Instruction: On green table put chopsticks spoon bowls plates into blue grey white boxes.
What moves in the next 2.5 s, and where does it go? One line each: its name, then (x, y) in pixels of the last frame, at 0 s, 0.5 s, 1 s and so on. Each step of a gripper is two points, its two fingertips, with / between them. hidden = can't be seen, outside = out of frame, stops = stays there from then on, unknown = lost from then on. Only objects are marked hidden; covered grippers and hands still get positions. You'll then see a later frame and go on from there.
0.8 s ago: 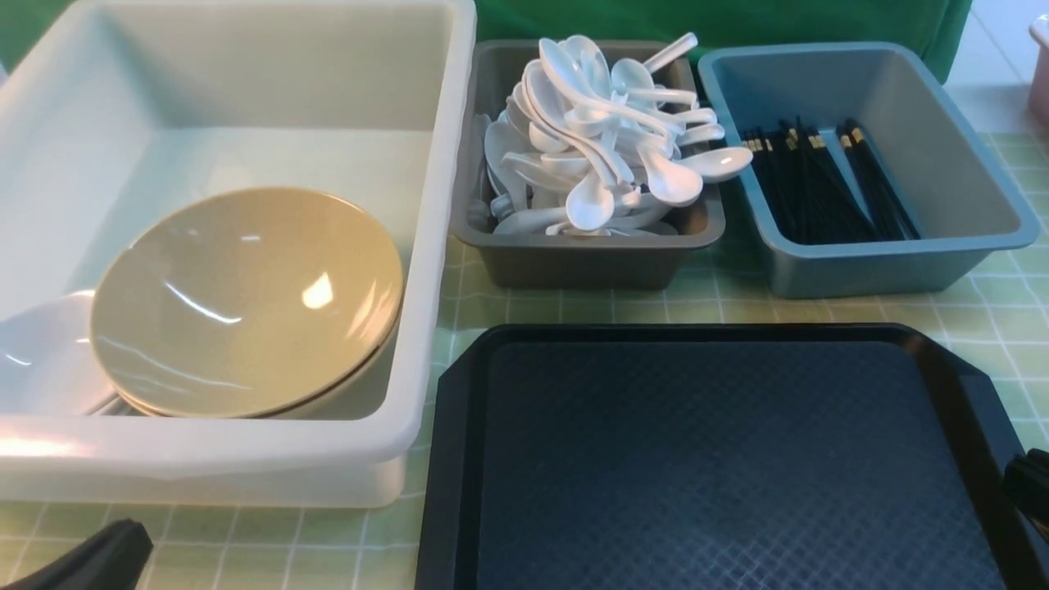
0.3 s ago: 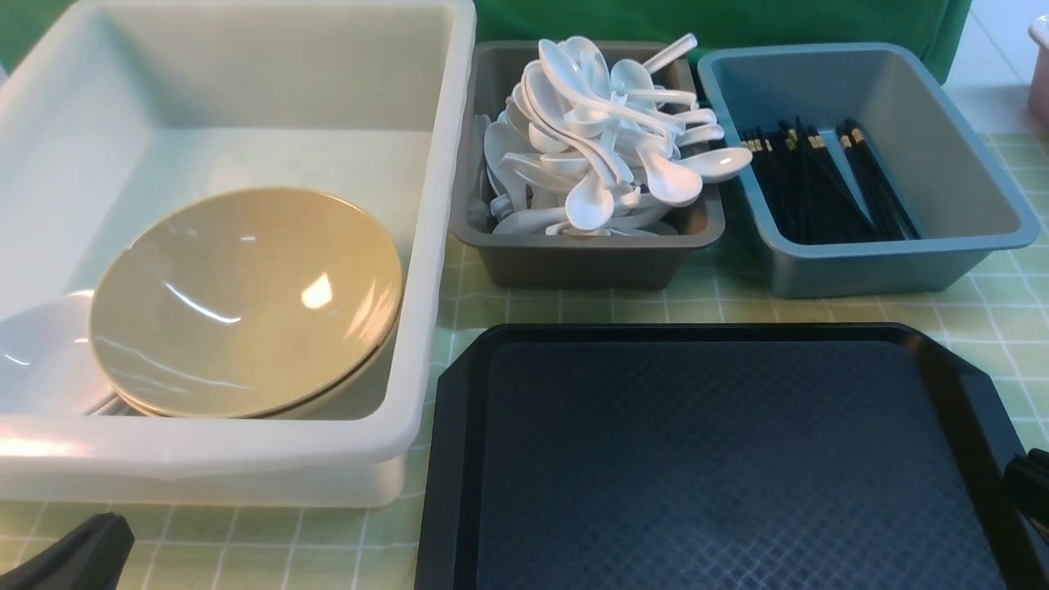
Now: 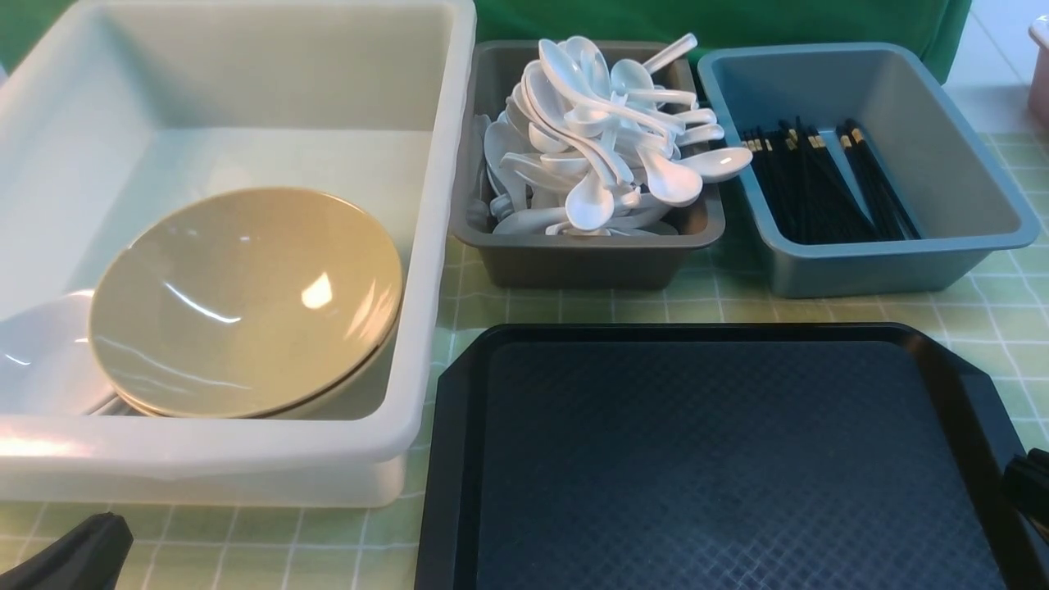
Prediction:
robot's right gripper: (1025, 483)/(1041, 476) outside outside outside stops

